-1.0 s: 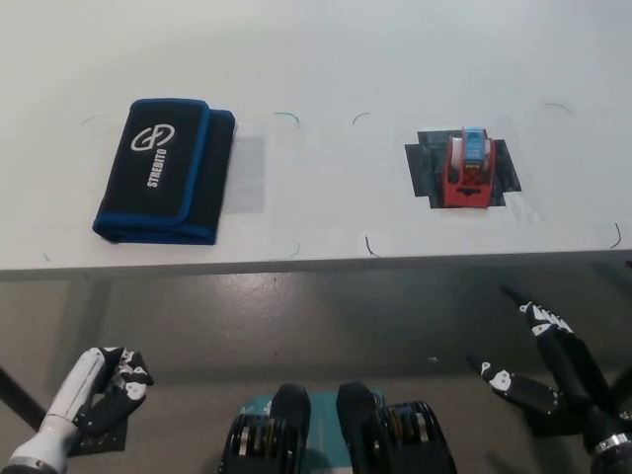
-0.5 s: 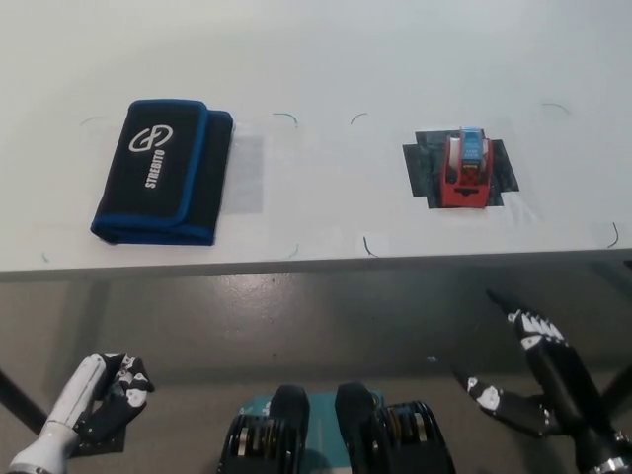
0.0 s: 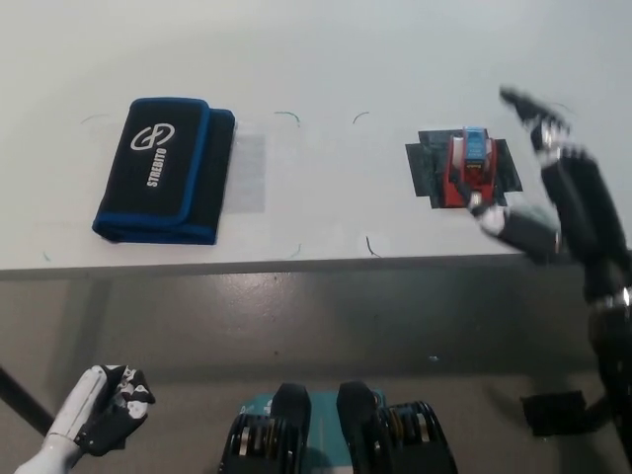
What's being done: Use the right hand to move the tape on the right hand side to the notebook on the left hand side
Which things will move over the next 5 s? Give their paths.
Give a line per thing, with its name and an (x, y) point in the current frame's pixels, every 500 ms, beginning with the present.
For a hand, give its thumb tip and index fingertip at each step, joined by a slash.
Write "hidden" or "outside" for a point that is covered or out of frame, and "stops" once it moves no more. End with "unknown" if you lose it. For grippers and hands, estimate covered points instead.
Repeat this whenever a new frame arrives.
red tape dispenser: (468, 170) (468, 170) (468, 170) (468, 170) (468, 170) (436, 177) (359, 190) (317, 195) (311, 199) stops
left robot hand: (154, 400)/(147, 391) (149, 400)/(143, 390) (150, 399)/(143, 389) (151, 394)/(144, 385) (149, 389)/(143, 380) (148, 387)/(142, 378) (149, 380)/(143, 372) stops
right robot hand: (452, 175)/(501, 90) (432, 107)/(480, 5) (449, 102)/(488, 35) (450, 143)/(485, 88) (451, 173)/(473, 120) (396, 180)/(433, 129) (306, 193)/(341, 133) (264, 204)/(298, 143) (257, 208)/(292, 145) (259, 204)/(294, 142) (299, 166)/(335, 87)

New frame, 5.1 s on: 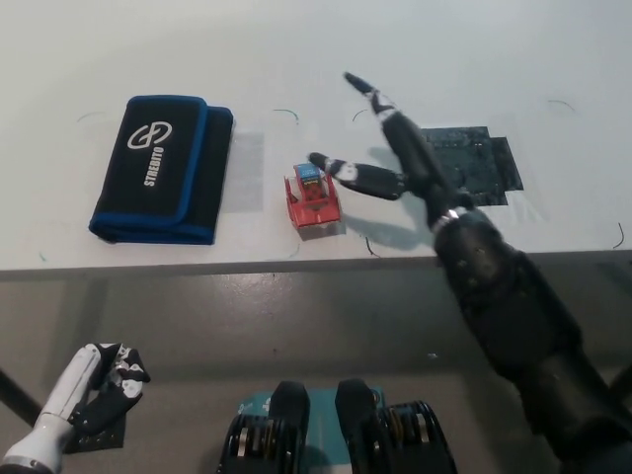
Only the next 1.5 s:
left robot hand: (149, 379)/(143, 371) (149, 379)/(143, 371) (151, 349)/(144, 340) (148, 362)/(141, 354)
right robot hand: (309, 157)/(345, 74) (405, 236)/(437, 148) (467, 364)/(506, 273) (457, 359)/(491, 272)

